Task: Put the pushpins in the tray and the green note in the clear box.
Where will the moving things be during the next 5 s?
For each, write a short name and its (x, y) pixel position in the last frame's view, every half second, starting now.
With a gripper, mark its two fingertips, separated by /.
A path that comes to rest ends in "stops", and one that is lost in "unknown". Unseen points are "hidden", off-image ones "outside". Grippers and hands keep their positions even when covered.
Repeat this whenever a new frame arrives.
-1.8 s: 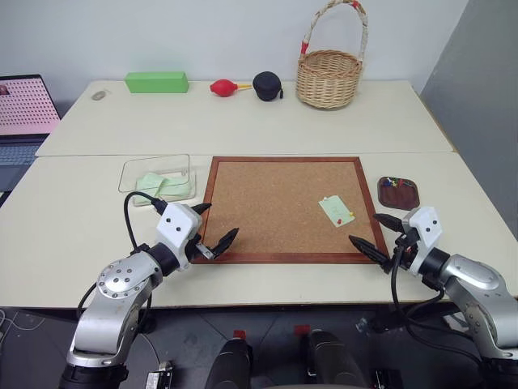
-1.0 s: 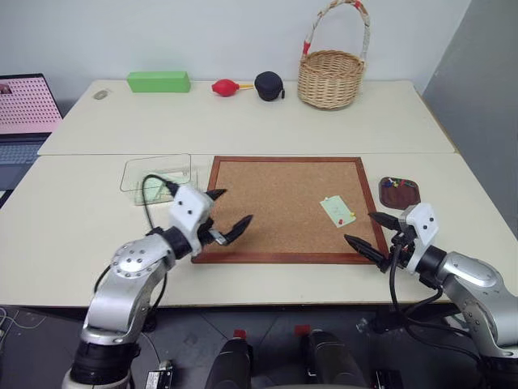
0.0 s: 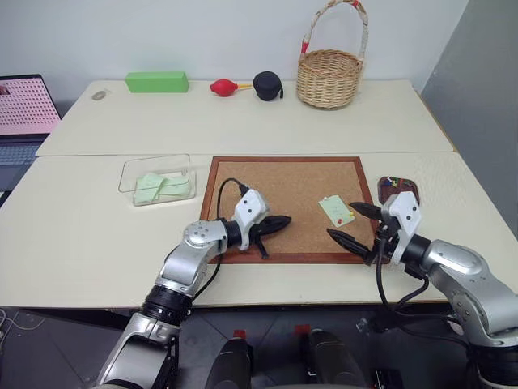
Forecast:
right gripper: (326, 229)/(349, 204) (323, 213)/(344, 191) (320, 203)/(337, 183) (320, 199)/(327, 190) (321, 198)/(323, 194) (332, 189)/(333, 186) (366, 188)/(368, 185) (393, 195)/(397, 188) (378, 203)/(387, 189) (352, 214)/(365, 199) (347, 215)/(353, 208)

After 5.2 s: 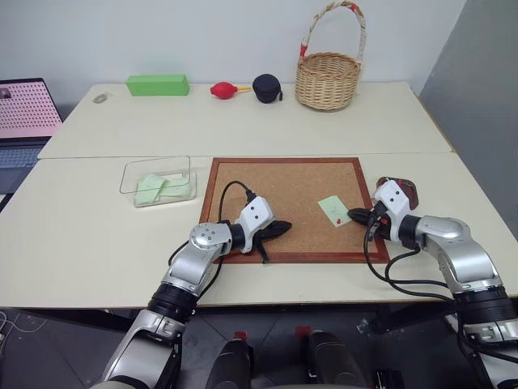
green note: (337, 211) (333, 211) (333, 211) (333, 211) (333, 211) (333, 211) (333, 211) (331, 209) (327, 203) (322, 197) (318, 197)
left gripper: (291, 225)/(291, 223) (291, 225)/(291, 223) (291, 226)/(291, 224) (291, 226)/(291, 224) (291, 226)/(290, 224) (291, 226)/(290, 224) (290, 226)/(289, 224) (293, 223)/(291, 216) (303, 215)/(296, 198) (312, 207)/(300, 180) (314, 204)/(307, 185)
right gripper: (347, 215)/(348, 211) (349, 205)/(351, 201) (381, 195)/(382, 192) (391, 197)/(395, 190) (370, 199)/(383, 187) (336, 221)/(347, 207) (332, 222)/(338, 214) (332, 217)/(333, 213) (327, 207)/(328, 204) (323, 198)/(324, 194) (317, 197)/(319, 193)

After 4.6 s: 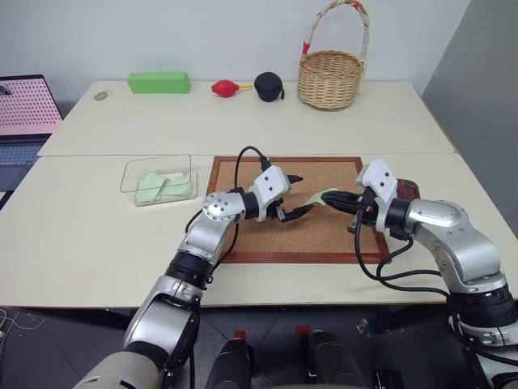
green note: (321, 197) (317, 197) (314, 197) (313, 197) (305, 203) (297, 202) (294, 201) (293, 199) (219, 190) (146, 182) (150, 186)
left gripper: (314, 205)/(303, 178) (314, 204)/(308, 186) (316, 202)/(313, 194) (319, 203)/(317, 200) (314, 207)/(312, 205) (305, 206)/(303, 204) (303, 205)/(302, 202) (302, 203)/(300, 201) (222, 187)/(220, 184) (142, 170)/(139, 168) (158, 172)/(146, 162)
right gripper: (321, 198)/(322, 194) (316, 196)/(318, 193) (313, 195)/(314, 191) (321, 188)/(322, 185) (354, 177)/(355, 174) (394, 197)/(396, 194) (392, 194)/(397, 187) (388, 181)/(399, 169) (331, 190)/(340, 175) (274, 199)/(281, 180) (274, 199)/(283, 180)

